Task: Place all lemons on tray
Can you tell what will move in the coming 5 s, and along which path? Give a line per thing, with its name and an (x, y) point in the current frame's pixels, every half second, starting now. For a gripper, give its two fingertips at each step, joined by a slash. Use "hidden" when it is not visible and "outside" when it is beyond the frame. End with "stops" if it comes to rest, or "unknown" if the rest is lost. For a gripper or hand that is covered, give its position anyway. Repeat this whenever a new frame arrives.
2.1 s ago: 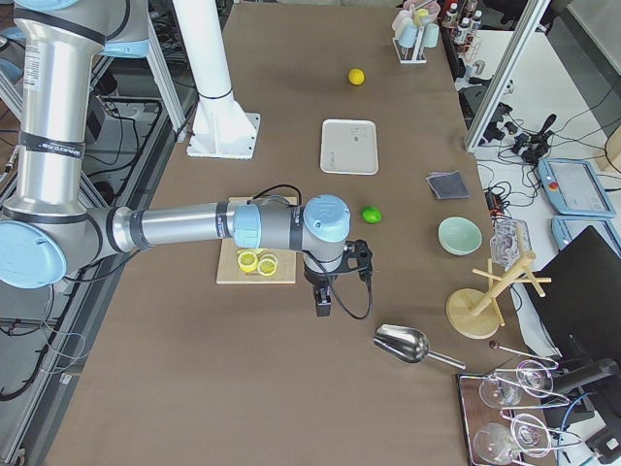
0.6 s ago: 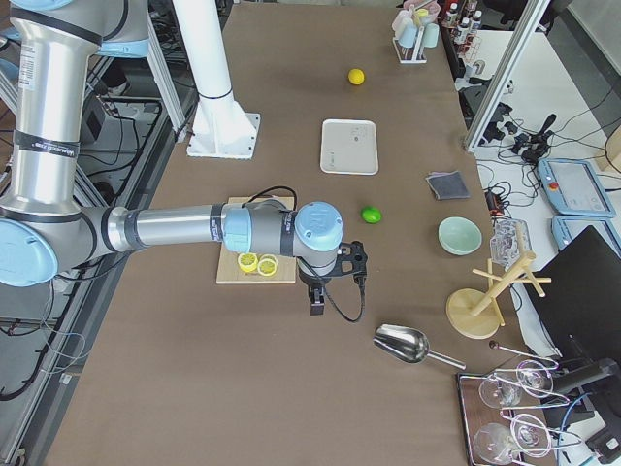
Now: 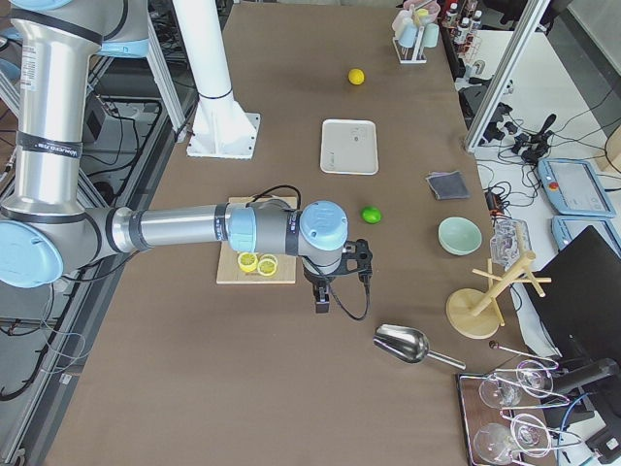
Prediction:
green lime: (372, 215) (372, 215) hidden hidden hidden (372, 215) (372, 215) (372, 215) (372, 215) (377, 207) (383, 198)
robot's left gripper: outside outside outside outside outside outside outside/(366, 4) (368, 14)/(368, 19) stops
robot's right gripper: (319, 270)/(322, 304) (323, 272)/(324, 306) (331, 268)/(333, 302) (358, 241)/(357, 272) (369, 212)/(365, 238) (370, 196)/(364, 218) (375, 198)/(368, 218) (372, 203)/(365, 222) (367, 206)/(361, 225) (368, 209)/(364, 222) (378, 200)/(374, 212)

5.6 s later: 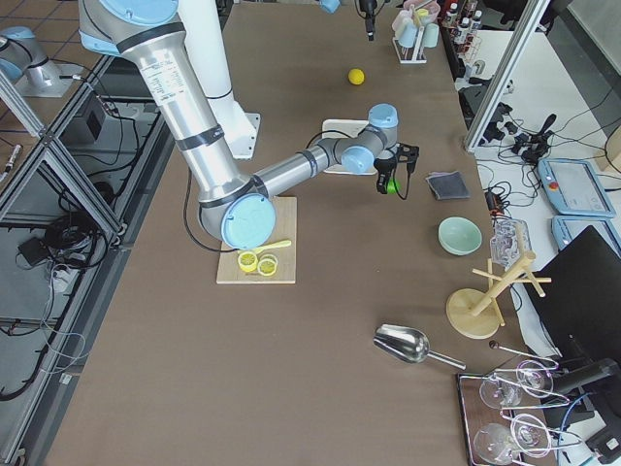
green lime: (390, 185) (387, 175) (384, 164) (380, 159) (375, 159) (371, 160) (367, 160) (364, 158) (361, 157) (360, 155) (363, 151)
robot's left gripper: (371, 34)/(369, 41) (372, 41)/(364, 49) (369, 56)/(356, 62) (365, 73)/(349, 77) (367, 76)/(350, 79) (365, 76)/(349, 79) (365, 76)/(349, 79) (363, 77)/(348, 79) (362, 81)/(352, 84) (362, 94)/(355, 98) (357, 106)/(354, 111)
robot's right gripper: (387, 181)/(383, 193) (389, 171)/(386, 184) (383, 157)/(379, 169) (379, 155)/(375, 166) (379, 158)/(375, 170) (375, 157)/(371, 168) (364, 156)/(360, 167) (359, 154)/(356, 164) (359, 152)/(355, 163) (356, 152)/(353, 163) (363, 146)/(361, 157)

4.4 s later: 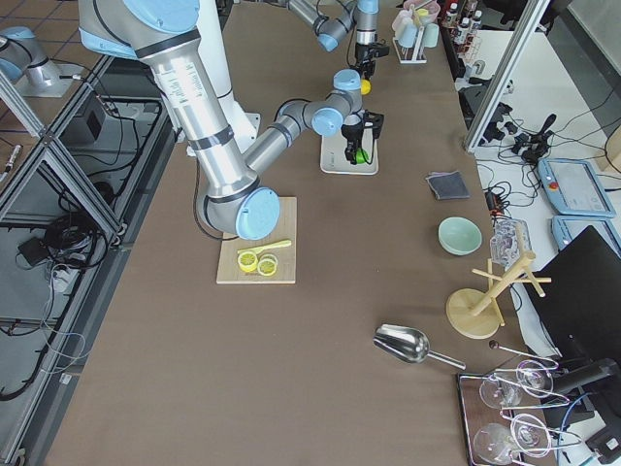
yellow lemon: (363, 86) hidden hidden hidden hidden hidden hidden hidden hidden (345, 131) (345, 130)
robot's left gripper: (363, 90)/(355, 93) (358, 104)/(354, 109) (354, 110)/(352, 116) (347, 118)/(344, 124) (345, 120)/(342, 126) (347, 120)/(343, 126) (351, 111)/(346, 120) (368, 85)/(364, 94) (384, 53)/(383, 62) (379, 24)/(378, 33) outside/(357, 7)
robot's right gripper: (356, 153)/(353, 163) (361, 147)/(359, 158) (364, 145)/(363, 156) (360, 146)/(359, 157) (357, 150)/(356, 161) (354, 148)/(352, 162) (359, 142)/(356, 160) (379, 141)/(377, 160) (399, 169)/(400, 190) (403, 207)/(408, 231) (375, 265)/(384, 292)

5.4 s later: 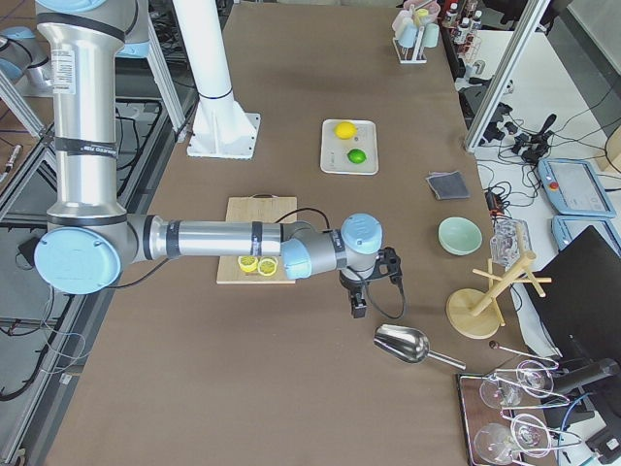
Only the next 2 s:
robot's right gripper: (337, 284)/(343, 315) (317, 272)/(318, 304) (312, 276)/(312, 309) stops

